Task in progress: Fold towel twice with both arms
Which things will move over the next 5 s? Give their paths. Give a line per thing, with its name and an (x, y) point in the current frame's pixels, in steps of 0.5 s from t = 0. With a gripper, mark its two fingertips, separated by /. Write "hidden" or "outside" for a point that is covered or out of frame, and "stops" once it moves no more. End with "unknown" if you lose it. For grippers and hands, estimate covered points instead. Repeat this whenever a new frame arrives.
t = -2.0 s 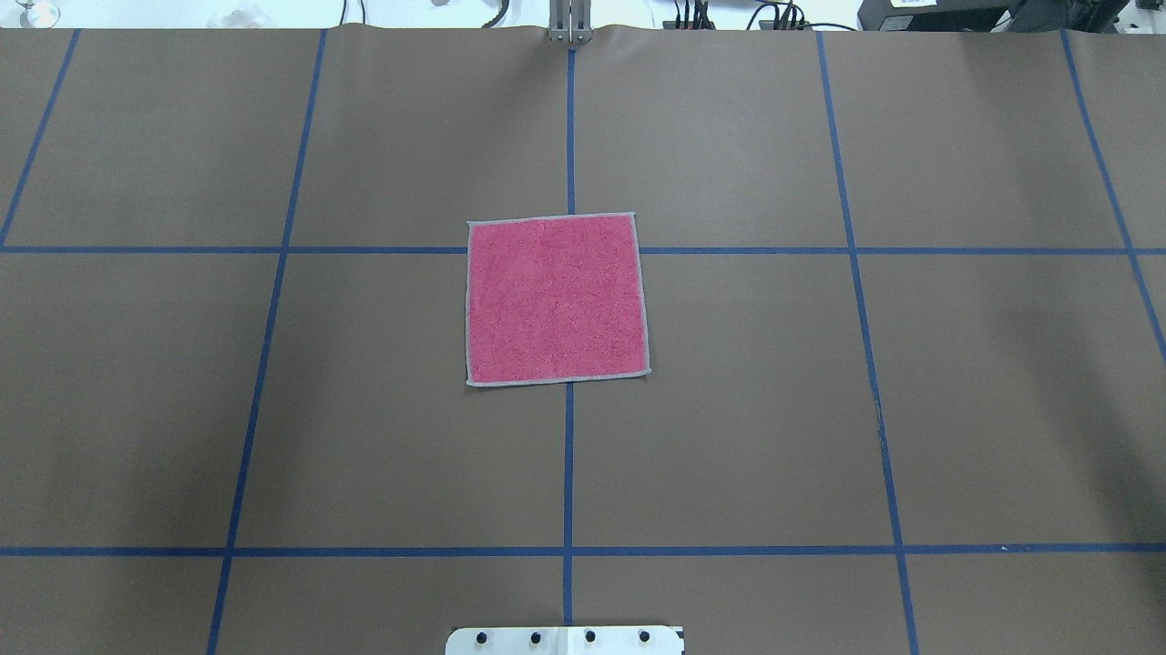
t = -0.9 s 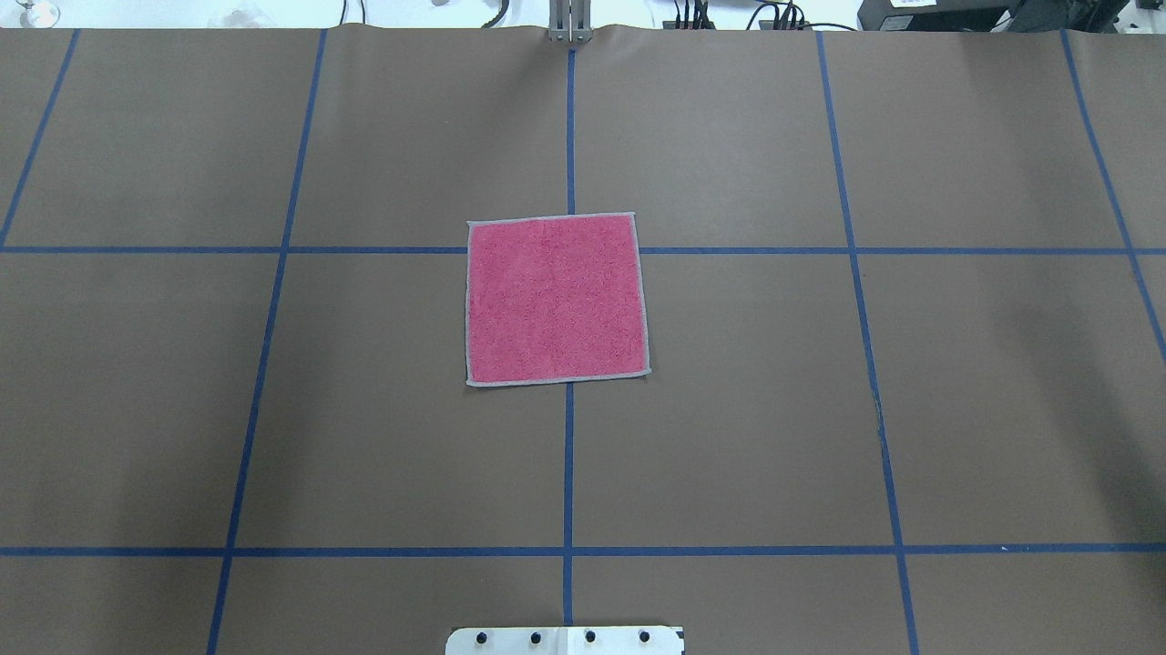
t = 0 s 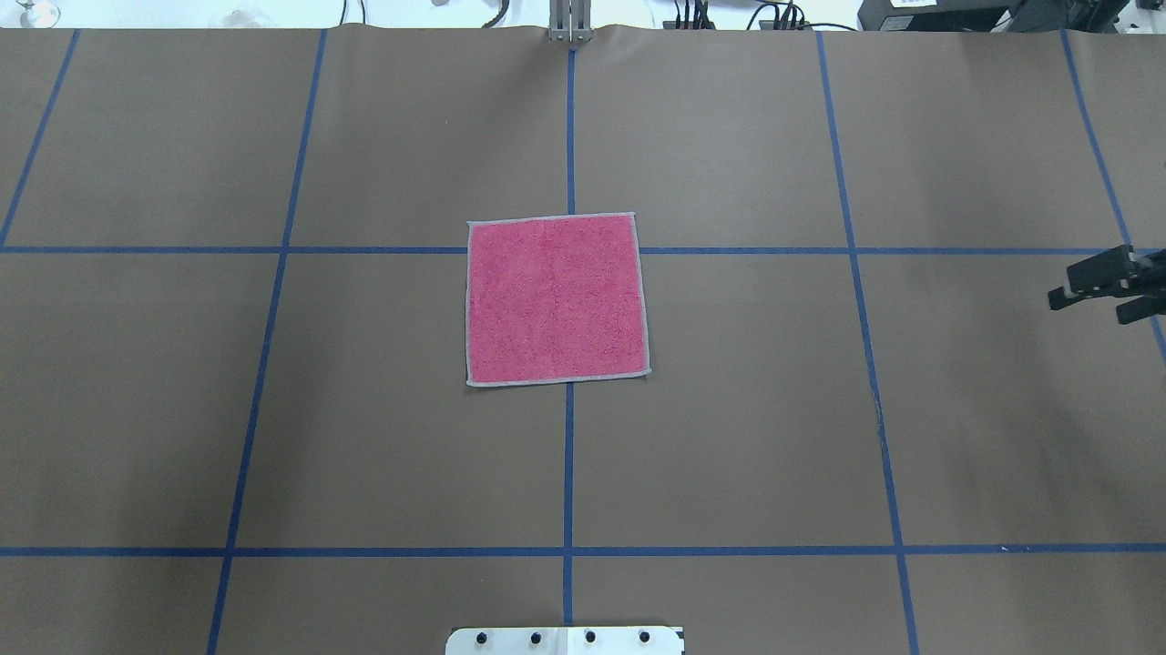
robot's right gripper: (1053, 303)/(1117, 316) (863, 293)/(923, 326) (720, 324)/(777, 362) (639, 339)/(693, 377) (621, 343)/(671, 376) (616, 347)/(660, 376) (619, 356)/(651, 377) (631, 363)/(641, 369) (632, 361)/(643, 367) (635, 361)/(642, 365) (644, 362)/(644, 362)

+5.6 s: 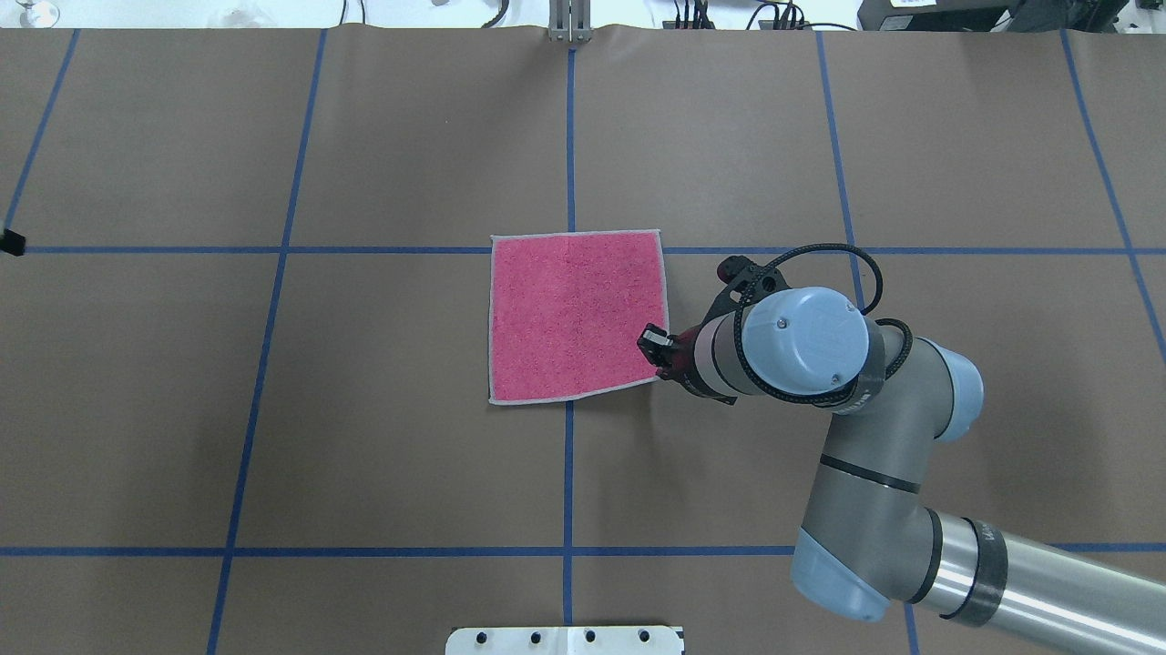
robot's left gripper: (38, 275)/(105, 251) (270, 309)/(333, 272) (408, 366)/(465, 329) (465, 394)/(508, 367) (475, 407)/(515, 383) (480, 411)/(518, 388) (483, 411)/(517, 391) (489, 413)/(515, 398) (494, 415)/(513, 404) (506, 408)/(506, 407) (515, 399)/(516, 399)

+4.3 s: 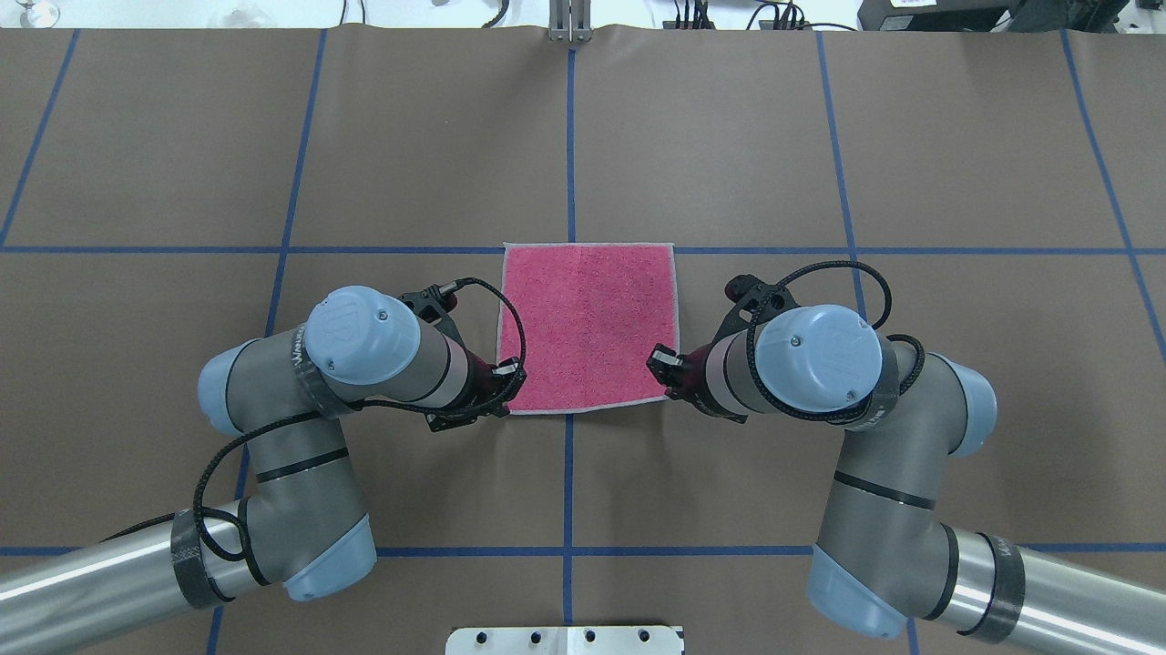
pink and grey towel: (587, 327) (590, 329) (598, 337) (596, 327) (596, 317) (596, 307) (596, 302) stops
robot's left gripper: (502, 411)/(507, 408) (511, 403)/(512, 403) (520, 398)/(521, 398) (520, 393)/(520, 392) (511, 319)/(512, 318) (505, 282)/(505, 281) (505, 273)/(505, 272) (504, 268)/(506, 266) (499, 274)/(518, 256) (496, 268)/(528, 237) (494, 256)/(529, 222)
robot's right gripper: (673, 390)/(674, 390) (673, 389)/(674, 390) (682, 394)/(683, 394) (684, 392)/(685, 393) (688, 327)/(689, 328) (685, 289)/(686, 289) (681, 283)/(682, 283) (682, 280)/(682, 281) (671, 270)/(689, 285) (659, 263)/(694, 293) (663, 300)/(687, 333)

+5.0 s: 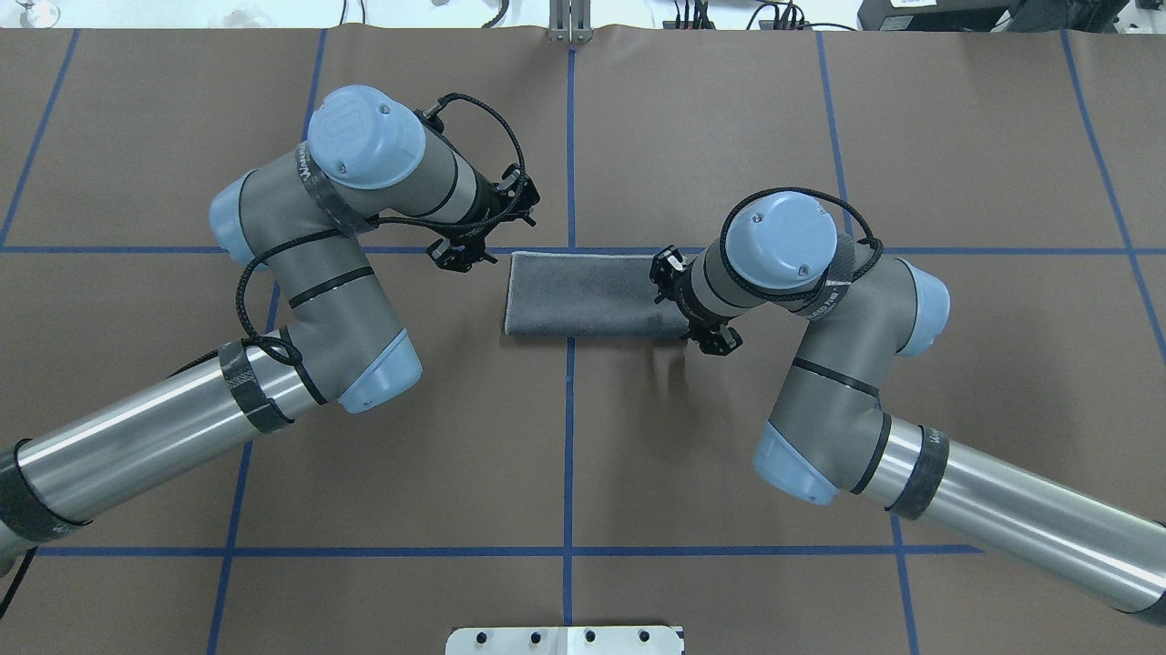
pink and grey towel: (598, 295) (598, 295) (598, 295) (598, 295) (599, 304) (602, 333) (598, 382) (594, 424) stops
robot's left gripper: (494, 256)/(529, 222) (493, 255)/(529, 220) (493, 255)/(529, 220) (493, 255)/(529, 220) (493, 256)/(529, 220) (497, 256)/(533, 220) (499, 259)/(536, 224) (495, 267)/(532, 232) (487, 323)/(524, 291) (497, 374)/(526, 351) (503, 383)/(528, 365)
robot's right gripper: (663, 300)/(687, 333) (666, 306)/(686, 341) (666, 311)/(685, 345) (672, 328)/(676, 335) (673, 332)/(673, 333) (662, 382)/(663, 383) (630, 451)/(630, 452) (604, 484)/(609, 491) (606, 399)/(640, 452) (641, 317)/(679, 381) (642, 318)/(681, 381)

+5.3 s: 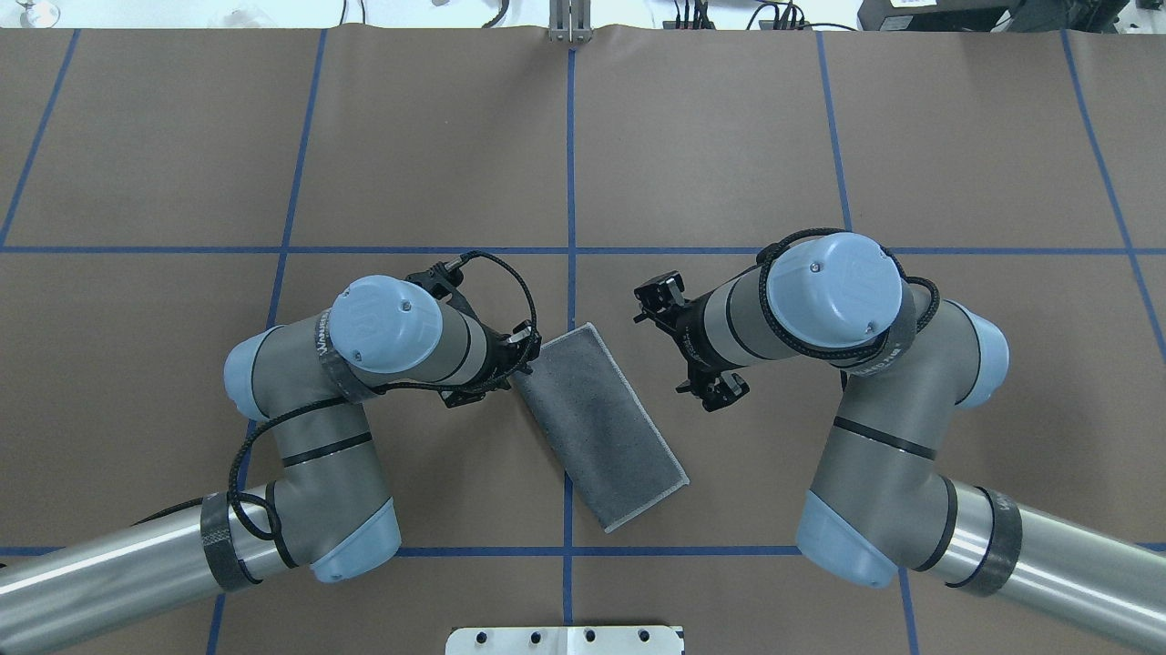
pink and grey towel: (598, 426) (598, 426) (590, 405) (581, 382) (572, 335) stops
robot's left gripper: (506, 383)/(528, 367) (510, 382)/(525, 371) (523, 372)/(523, 372) (531, 313)/(531, 313) (545, 254)/(545, 254) (499, 275)/(534, 245) (486, 319)/(514, 294) (514, 360)/(536, 342) (514, 398)/(537, 380) (515, 408)/(536, 392) (522, 406)/(532, 398)
robot's right gripper: (642, 320)/(681, 383) (644, 323)/(683, 386) (644, 325)/(683, 388) (646, 324)/(685, 388) (645, 323)/(684, 387) (645, 321)/(684, 384) (647, 314)/(685, 378) (648, 314)/(686, 377) (662, 297)/(700, 361) (692, 263)/(731, 325) (711, 262)/(751, 322)

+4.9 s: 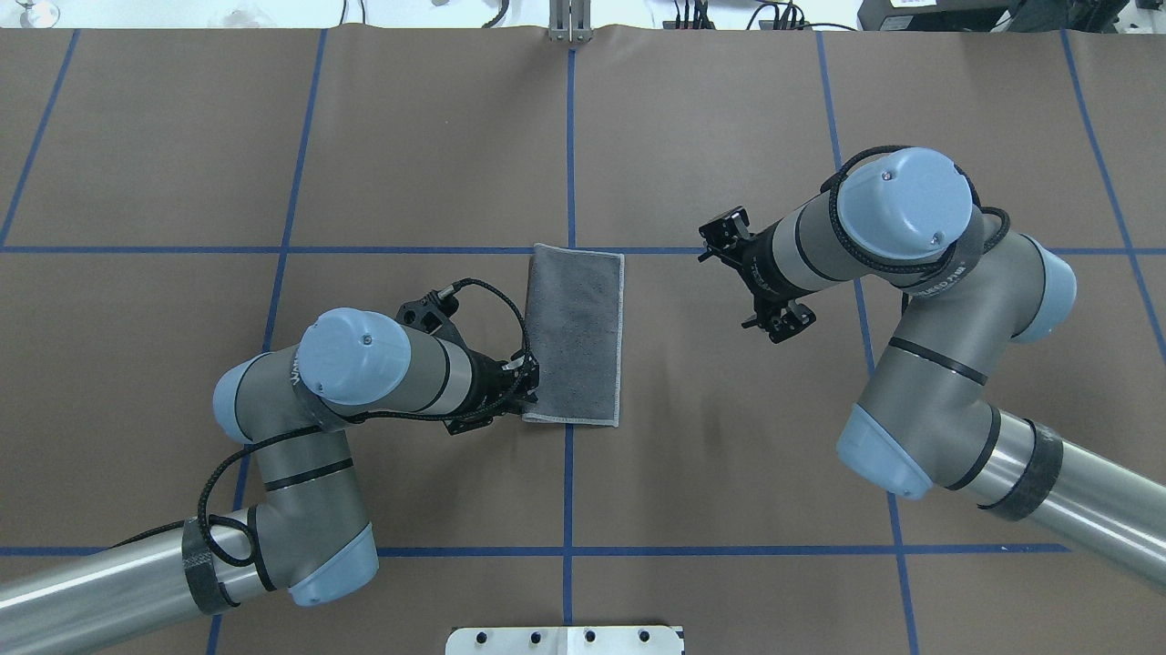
pink and grey towel: (572, 335) (574, 335) (577, 333) (582, 311) (579, 279) (570, 249) stops
robot's left gripper: (519, 407)/(535, 395) (531, 402)/(532, 402) (546, 386)/(547, 386) (568, 308)/(568, 308) (568, 242)/(569, 241) (562, 200)/(564, 198) (548, 171)/(583, 120) (499, 173)/(538, 115) (388, 185)/(427, 126) (362, 178)/(400, 119) (355, 175)/(393, 116)
robot's right gripper: (707, 260)/(747, 320) (716, 265)/(756, 324) (716, 266)/(757, 324) (718, 265)/(759, 322) (720, 266)/(761, 322) (722, 268)/(763, 324) (717, 269)/(759, 325) (670, 251)/(711, 305) (611, 225)/(658, 272) (581, 224)/(636, 246) (569, 216)/(607, 215)

